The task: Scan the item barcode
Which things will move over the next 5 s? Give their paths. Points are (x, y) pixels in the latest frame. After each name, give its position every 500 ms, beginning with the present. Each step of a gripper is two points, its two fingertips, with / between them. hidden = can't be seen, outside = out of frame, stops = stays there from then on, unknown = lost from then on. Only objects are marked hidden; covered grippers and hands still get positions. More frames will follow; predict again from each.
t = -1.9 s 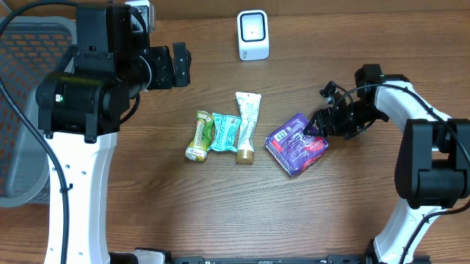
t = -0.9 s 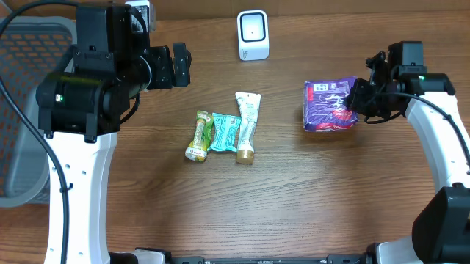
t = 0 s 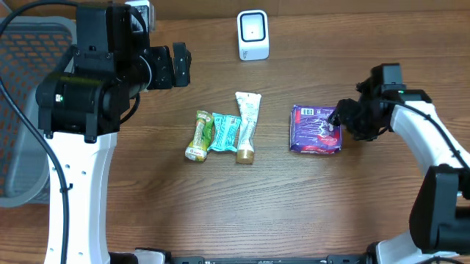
purple packet: (316, 130) (314, 130) (306, 128) (296, 83) (288, 47) hidden (271, 2) (262, 3) (277, 7) (321, 38) (376, 104)
robot's right gripper: (329, 124)/(349, 132) (320, 131)/(333, 136) (320, 134)/(323, 136) (302, 83)/(304, 82) (313, 18)/(314, 18) outside outside (266, 3)/(266, 3) (259, 9)/(259, 9) (389, 80)/(389, 80) (415, 141)/(416, 144)

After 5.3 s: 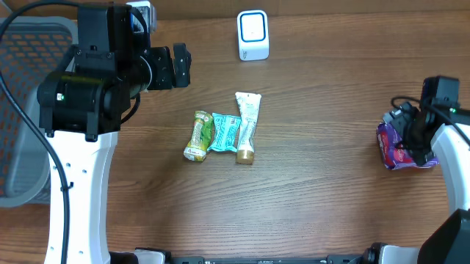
white tube with gold cap: (248, 126) (248, 126) (248, 126) (246, 125) (268, 126) (283, 122) (283, 122) (280, 122) (280, 124) (280, 124) (268, 122)
robot's right gripper: (390, 126)/(417, 154) (288, 108)/(316, 118) (250, 121)/(272, 130) (244, 129)/(251, 133) (267, 138)/(271, 138) (268, 101)/(293, 86) (270, 126)/(292, 115) (279, 124)/(300, 110) (281, 131)/(294, 123) (290, 127)/(294, 124) (279, 129)/(289, 119)

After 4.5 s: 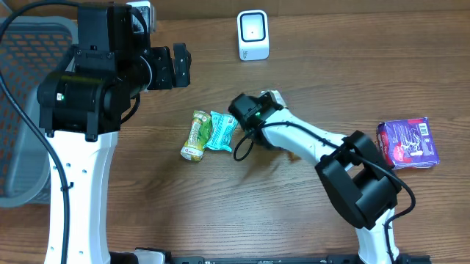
white tube with gold cap: (280, 124) (268, 122) (265, 121) (278, 121) (284, 104) (284, 100) (283, 99) (280, 96) (276, 90) (278, 127) (283, 122)
robot's right gripper: (290, 127)/(294, 124) (279, 129)/(289, 119) (257, 153)/(268, 144) (278, 155)/(289, 149) (317, 112)/(332, 110) (290, 92)/(302, 95) (272, 99)/(290, 108) (273, 99)/(290, 105) (273, 101)/(273, 102) (280, 146)/(286, 145) (285, 126)/(300, 124)

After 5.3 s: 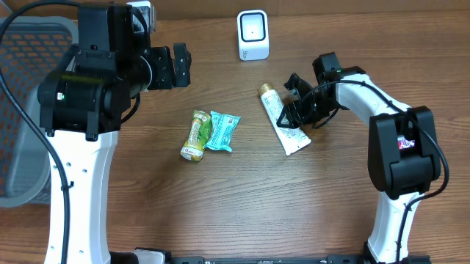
white tube with gold cap: (283, 122) (276, 121) (278, 93) (278, 67) (272, 42) (266, 16) (268, 24) (275, 28) (275, 21) (270, 19) (289, 57)
robot's right gripper: (280, 127)/(293, 122) (278, 128)/(280, 127) (275, 102)/(276, 102) (282, 88)/(283, 88) (282, 28)/(283, 27) (276, 25)/(277, 24) (277, 28)/(277, 27) (282, 39)/(282, 38) (286, 26)/(287, 25) (279, 31)/(279, 31) (248, 104)/(248, 104)

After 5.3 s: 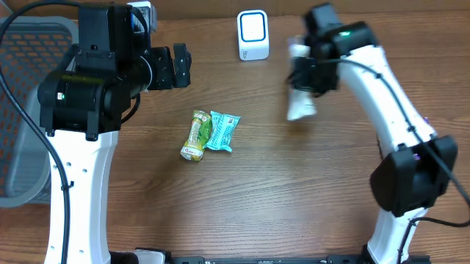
purple packet: (408, 144) (409, 144) (420, 155) (422, 156) (427, 161) (430, 164) stops
white tube with gold cap: (300, 80) (372, 112) (388, 125) (388, 128) (391, 134) (393, 137) stops
teal packet: (222, 131) (222, 131) (222, 131) (222, 131) (222, 131) (221, 131) (225, 133) (242, 133) (259, 126) stops
robot's right gripper: (306, 91)/(307, 91) (369, 120)/(369, 121) (371, 120)/(394, 133) (276, 96)/(297, 102) (223, 144)/(238, 147) (219, 148)/(233, 150) (228, 150)/(228, 150) (259, 151)/(259, 151) (272, 122)/(295, 113) (270, 128)/(290, 140) (266, 139)/(273, 143)

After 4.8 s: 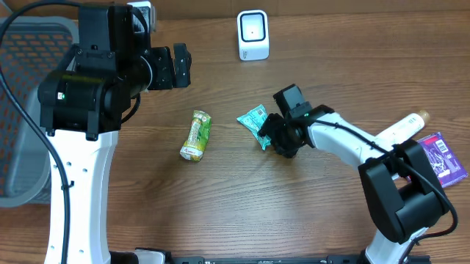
teal packet: (259, 126) (258, 120) (258, 120) (256, 119) (249, 114) (273, 132) (278, 131) (278, 131) (270, 131) (284, 110) (298, 91)
robot's right gripper: (262, 138)/(279, 150) (271, 135)/(275, 136) (276, 125)/(298, 130) (256, 119)/(276, 130) (264, 122)/(265, 122) (289, 136)/(289, 136) (288, 132)/(307, 131) (284, 131)/(297, 133) (285, 136)/(285, 136) (299, 109)/(299, 109) (311, 101)/(312, 101)

